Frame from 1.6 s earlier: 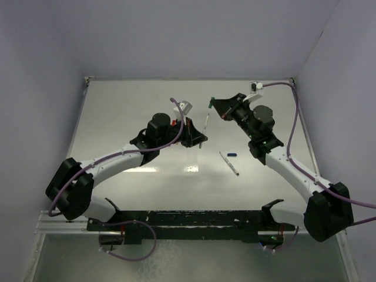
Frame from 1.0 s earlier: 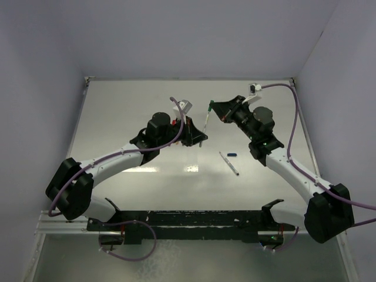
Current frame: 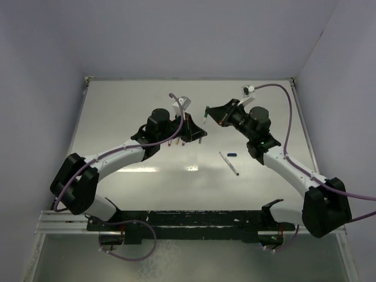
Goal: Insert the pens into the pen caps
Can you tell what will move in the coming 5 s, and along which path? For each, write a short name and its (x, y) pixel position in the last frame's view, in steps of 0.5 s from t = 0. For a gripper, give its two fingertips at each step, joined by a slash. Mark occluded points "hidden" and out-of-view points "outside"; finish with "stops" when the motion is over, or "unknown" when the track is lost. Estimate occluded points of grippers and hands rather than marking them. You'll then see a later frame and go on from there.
white pen body with green end: (203, 126) (200, 127) (198, 127) (192, 121) (194, 132) (195, 135) (199, 136) stops
green pen cap: (206, 112) (203, 113) (200, 114) (194, 107) (197, 120) (198, 124) stops
robot's left gripper: (206, 132)/(206, 132) (205, 129)/(205, 129) (200, 131)/(200, 131) (195, 127)/(195, 127) (193, 144)/(193, 144) (196, 142)/(197, 142) (195, 140)/(198, 140) (194, 140)/(198, 139) (195, 132)/(199, 132) (188, 143)/(192, 143) (186, 145)/(191, 145)
robot's right gripper: (206, 111)/(206, 111) (203, 109)/(203, 109) (199, 113)/(199, 113) (193, 122)/(198, 121) (211, 108)/(219, 108) (215, 120)/(222, 120) (214, 124)/(222, 124) (214, 124)/(222, 124) (221, 145)/(228, 144) (223, 157)/(229, 157) (224, 160)/(230, 160)

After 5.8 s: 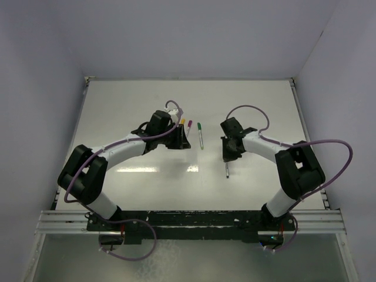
white pen body with blue end: (227, 163) (216, 152) (210, 141) (207, 135) (204, 131) (202, 132) (196, 138) (190, 145) (191, 146) stops
robot's left gripper: (186, 146)/(190, 146) (188, 147)/(192, 147) (201, 141)/(205, 143) (205, 142)/(208, 144) (207, 140)/(208, 140) (207, 140)/(208, 140) (198, 147)/(198, 147) (190, 154)/(191, 154) (191, 155)/(191, 155) stops
robot's right gripper: (226, 160)/(226, 160) (215, 148)/(215, 148) (206, 128)/(206, 128) (205, 124)/(205, 124) (204, 126)/(204, 126) (204, 127)/(206, 127) (218, 129)/(225, 132) (227, 144)/(239, 151) (227, 147)/(234, 154) (227, 148)/(234, 155) (227, 152)/(235, 158)

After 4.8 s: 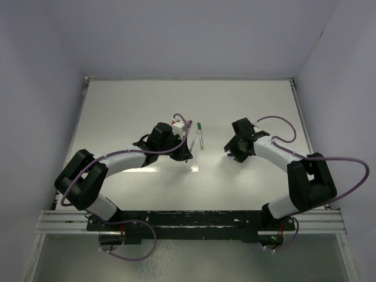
white pen body with blue end: (192, 147) (192, 148) (192, 148) (192, 148) (193, 147) (193, 146) (198, 139) (203, 135) (205, 131) stops
blue pen cap: (232, 155) (232, 155) (231, 154) (231, 153) (232, 152) (230, 150) (225, 125) (215, 108) (212, 109) stops
robot's left gripper: (192, 156)/(192, 157) (192, 157)/(192, 157) (192, 157)/(193, 158) (192, 158)/(193, 158) (192, 156)/(193, 156) (192, 155)/(193, 156) (198, 148)/(198, 148) (205, 144)/(205, 145) (207, 141)/(207, 141) stops
robot's right gripper: (227, 151)/(234, 158) (229, 151)/(236, 158) (229, 149)/(236, 155) (231, 151)/(237, 155) (233, 152)/(233, 152) (231, 149)/(231, 149) (225, 123)/(225, 123) (216, 105)/(216, 105) (211, 107)/(211, 107) stops

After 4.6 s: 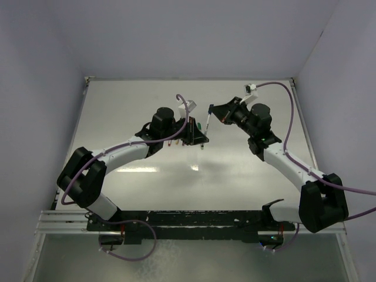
white pen body with blue end: (206, 130) (205, 133) (204, 134) (204, 133) (204, 132) (204, 132) (203, 130) (202, 131) (199, 132) (199, 138) (201, 144)
blue pen cap: (210, 109) (210, 108) (210, 107) (209, 108) (209, 109) (209, 111) (206, 116) (202, 117) (197, 119) (197, 124) (200, 131)
robot's left gripper: (208, 139)/(208, 140) (206, 143)/(206, 143) (206, 144)/(206, 144) (206, 143)/(206, 143) (206, 143)/(206, 143) (206, 142)/(206, 142) (206, 141)/(206, 141) (205, 140)/(205, 140) (202, 139)/(203, 139) (201, 141)/(201, 141) (189, 125)/(195, 126)
robot's right gripper: (211, 108)/(211, 108) (211, 107)/(211, 107) (211, 105)/(211, 105) (210, 106)/(210, 106) (209, 107)/(209, 107) (209, 110)/(209, 110) (206, 114)/(206, 114) (201, 118)/(201, 118) (195, 120)/(195, 120) (196, 120)/(196, 120) (199, 132)/(199, 132)

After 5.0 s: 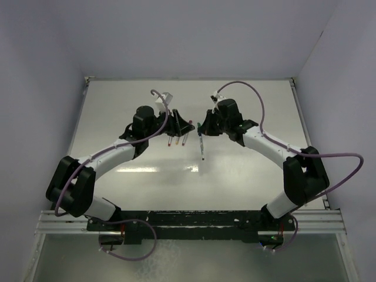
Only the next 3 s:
white pen body with blue end: (201, 145) (212, 134) stops
blue pen cap: (200, 132) (211, 122) stops
robot's left gripper: (188, 126)/(194, 127) (178, 134)/(185, 135) (174, 135)/(182, 136) (171, 135)/(180, 136) (164, 135)/(174, 137) (137, 132)/(148, 129) (125, 132)/(139, 128)
robot's right gripper: (200, 130)/(200, 130) (211, 121)/(211, 121) (212, 122)/(212, 122) (209, 123)/(214, 123) (219, 104)/(225, 104) (261, 117)/(267, 121) (270, 124)/(277, 127)

